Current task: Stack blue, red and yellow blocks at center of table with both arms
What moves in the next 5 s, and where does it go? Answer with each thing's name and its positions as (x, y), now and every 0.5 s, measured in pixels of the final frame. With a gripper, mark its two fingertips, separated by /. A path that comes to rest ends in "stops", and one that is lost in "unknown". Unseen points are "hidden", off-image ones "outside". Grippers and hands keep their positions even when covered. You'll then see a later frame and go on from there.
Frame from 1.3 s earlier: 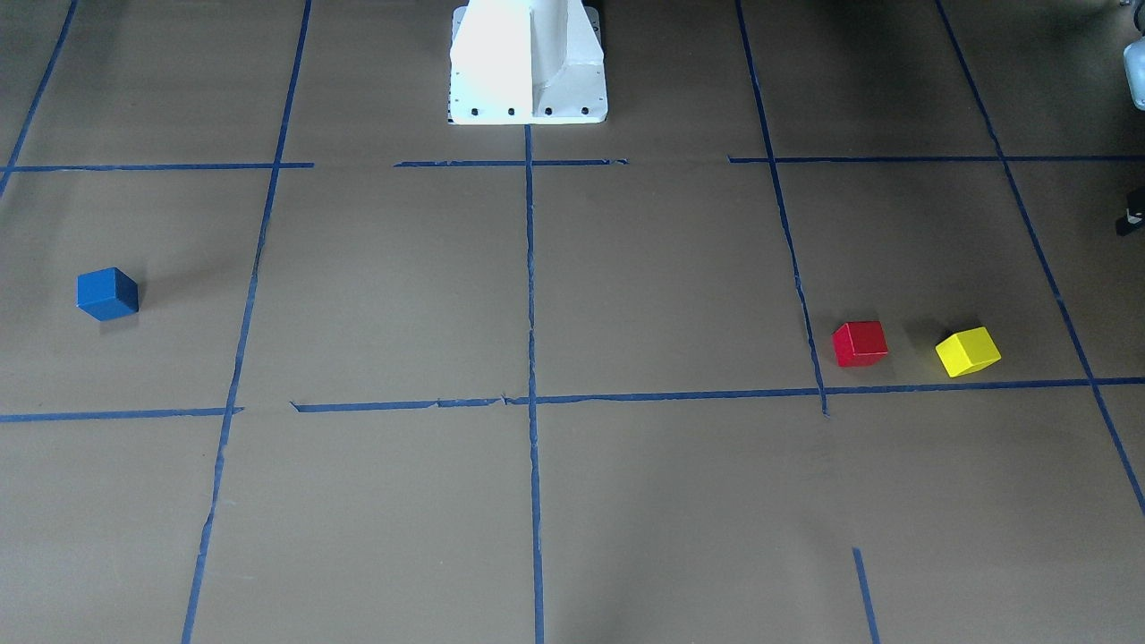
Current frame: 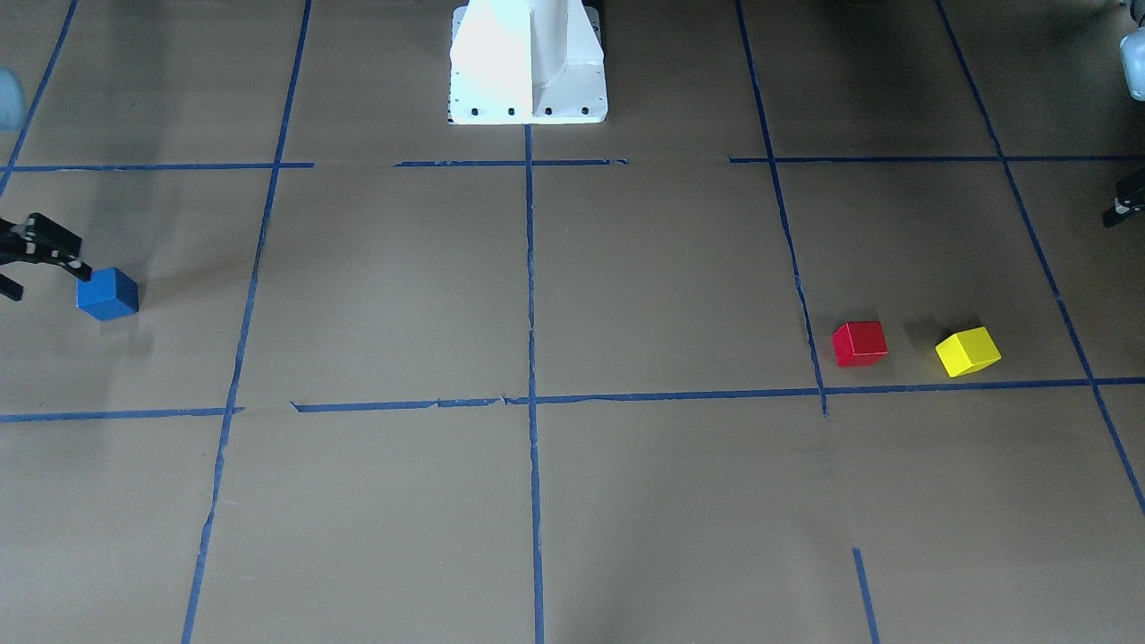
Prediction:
blue block: (107, 293) (107, 293) (107, 293) (149, 291) (274, 284) (380, 279) (445, 277) (510, 276) (531, 276) stops
robot's right gripper: (88, 279)/(23, 296) (133, 286)/(69, 303) (128, 294)/(66, 309) (127, 294)/(88, 304) (247, 293)/(211, 302) (440, 279)/(403, 284) (537, 282)/(500, 285) (548, 282)/(513, 284) (547, 283)/(512, 284) (549, 283)/(506, 284) (556, 274)/(495, 275)

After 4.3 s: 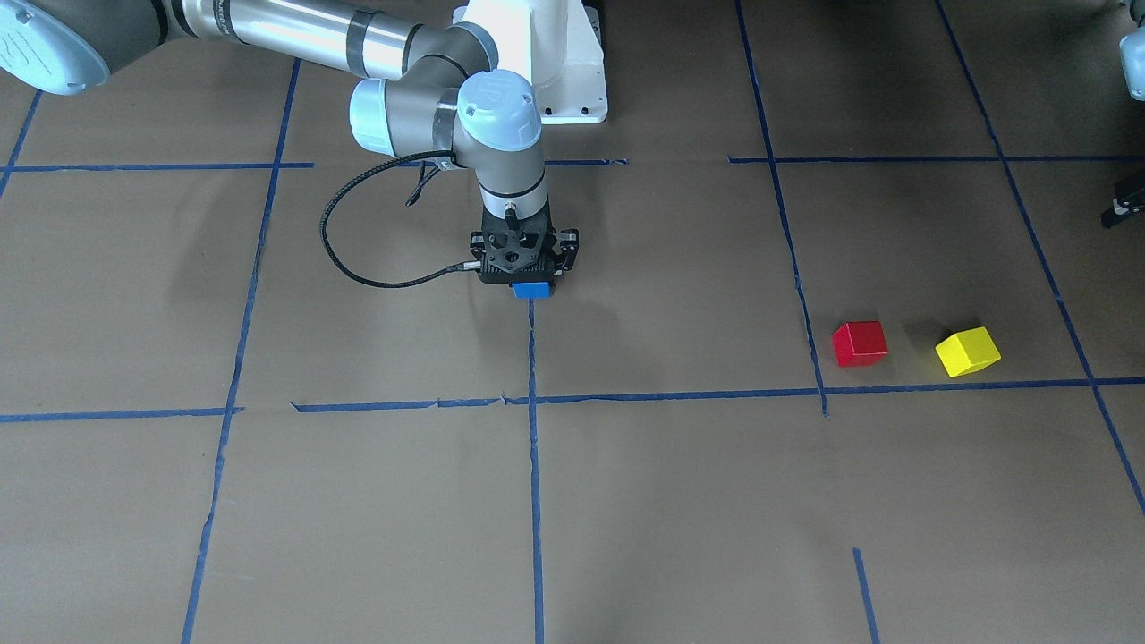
red block: (859, 343) (859, 343) (859, 343) (859, 343) (859, 343) (859, 343) (860, 344) (862, 345) (770, 311) (677, 276) (617, 262)
robot's left gripper: outside/(1105, 223) outside/(1105, 224) (1126, 255)/(1062, 240) (991, 286)/(932, 273) (918, 315)/(857, 304) (889, 330)/(831, 329) (881, 335)/(826, 336) (872, 344)/(837, 344) (829, 343)/(793, 342) (667, 267)/(629, 267) (578, 242)/(540, 242)
robot's right gripper: (546, 284)/(511, 284) (555, 280)/(495, 281) (531, 252)/(465, 255) (376, 243)/(303, 252) (288, 249)/(211, 259) (282, 249)/(206, 259) (283, 248)/(207, 258) (285, 249)/(209, 259) (283, 246)/(206, 256) (264, 248)/(188, 257) (235, 252)/(157, 262)

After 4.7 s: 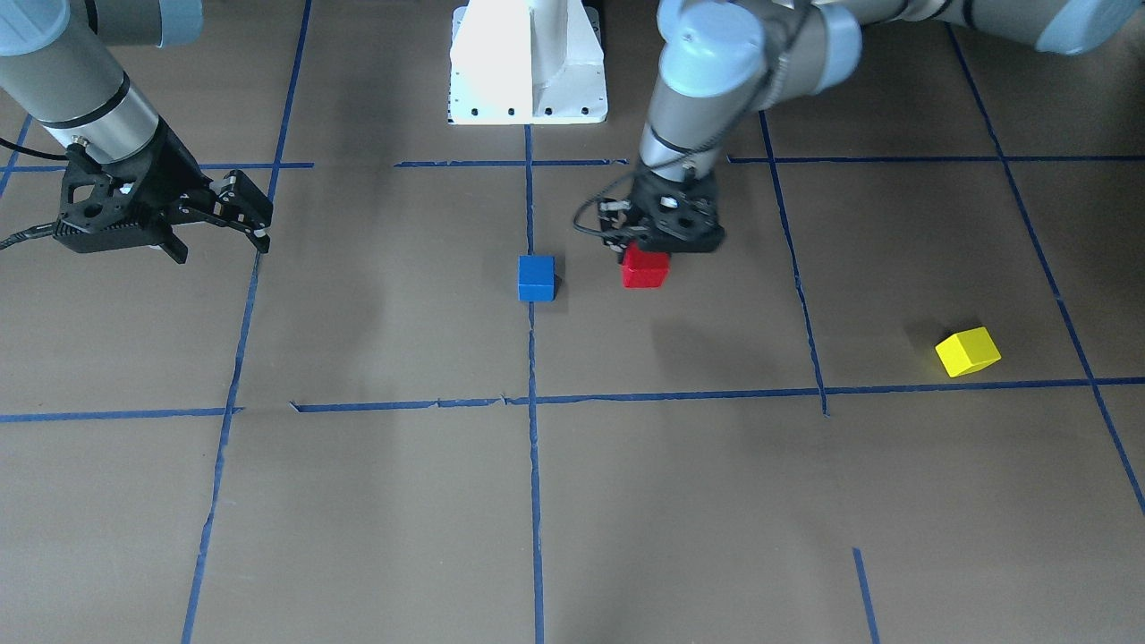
red block: (646, 265) (602, 261) (558, 257) (541, 259) stops
robot's left gripper: (624, 246)/(586, 246) (571, 245)/(533, 245) (561, 254)/(523, 254) (553, 261)/(516, 261) (553, 262)/(516, 262) (550, 261)/(513, 260) (550, 259)/(513, 259) (550, 257)/(513, 257) (560, 252)/(497, 251) (559, 253)/(493, 250) (635, 283)/(564, 281)
robot's right gripper: (254, 250)/(177, 259) (231, 253)/(153, 263) stops

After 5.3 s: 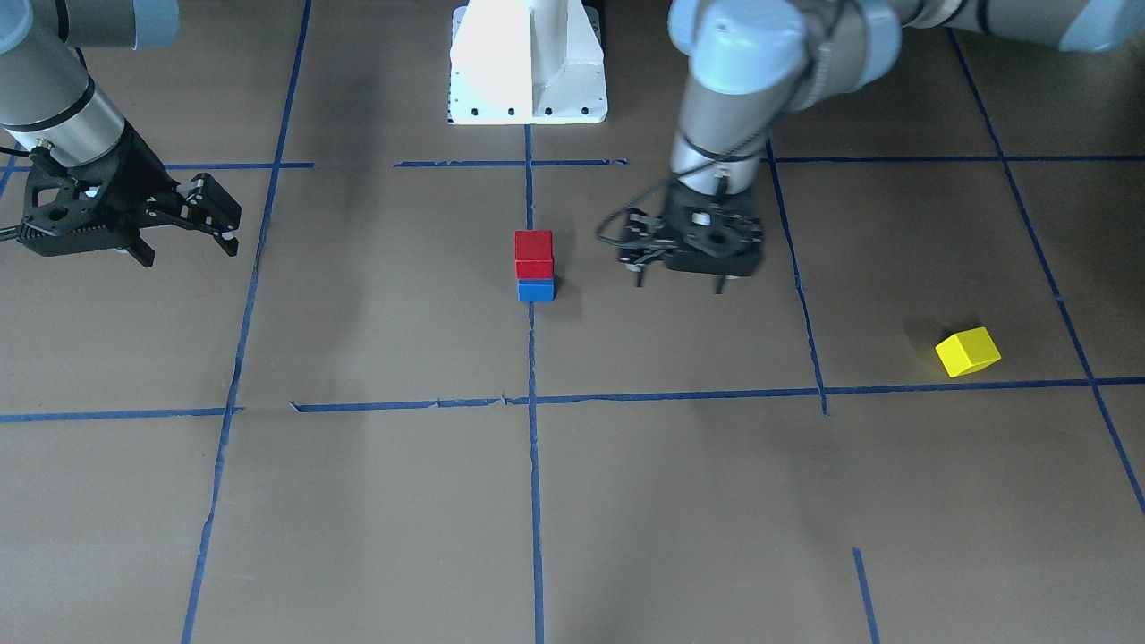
yellow block: (968, 351) (968, 351) (968, 351) (968, 351) (968, 351) (968, 351) (965, 353) (852, 332) (683, 299) (629, 279) (575, 259)
robot's left gripper: (744, 295)/(672, 287) (920, 294)/(853, 291) (996, 302)/(935, 313) (1003, 324)/(947, 337) (1003, 330)/(949, 345) (1000, 339)/(949, 354) (996, 346)/(950, 359) (929, 366)/(897, 374) (716, 307)/(674, 311) (575, 243)/(533, 245) (559, 250)/(518, 254)
robot's right gripper: (229, 251)/(150, 261) (226, 251)/(147, 261) (211, 254)/(131, 262) (192, 259)/(111, 265) stops

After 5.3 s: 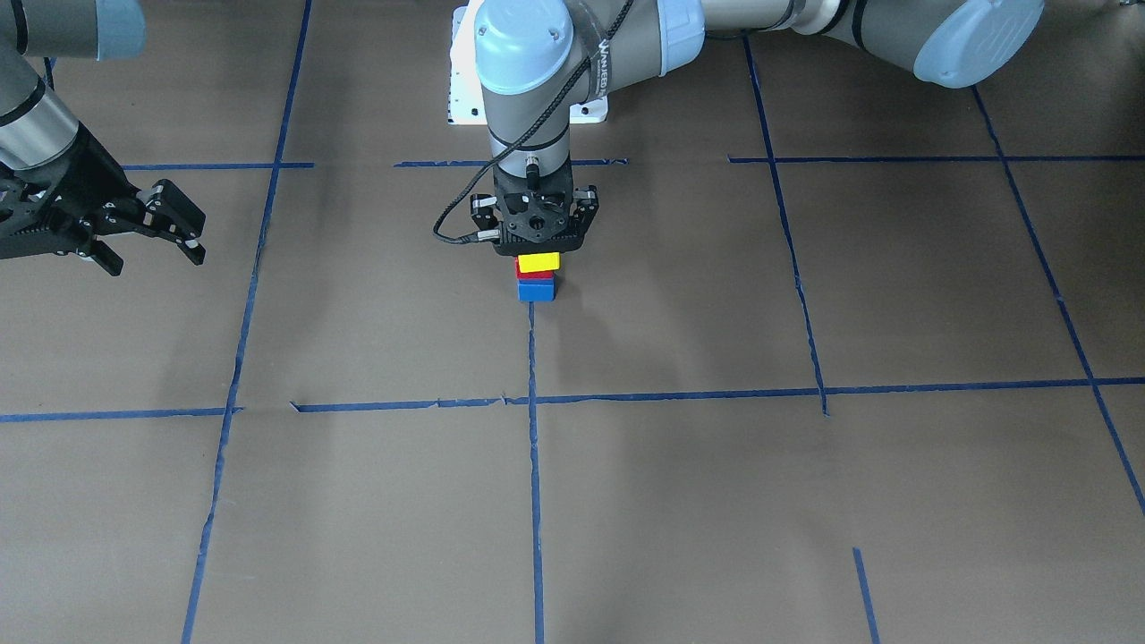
robot's left gripper: (557, 251)/(517, 254) (554, 247)/(514, 250) (551, 243)/(512, 246) (561, 242)/(504, 246) (562, 235)/(493, 241) (624, 213)/(552, 213) (825, 226)/(754, 217) (1034, 230)/(961, 211) outside/(1113, 220) outside/(1143, 200) outside/(1143, 194)
robot's right gripper: (196, 260)/(118, 270) (196, 260)/(118, 270) (196, 260)/(118, 270) (196, 258)/(118, 268) (197, 254)/(118, 265) (171, 253)/(93, 264) (31, 258)/outside outside outside outside outside

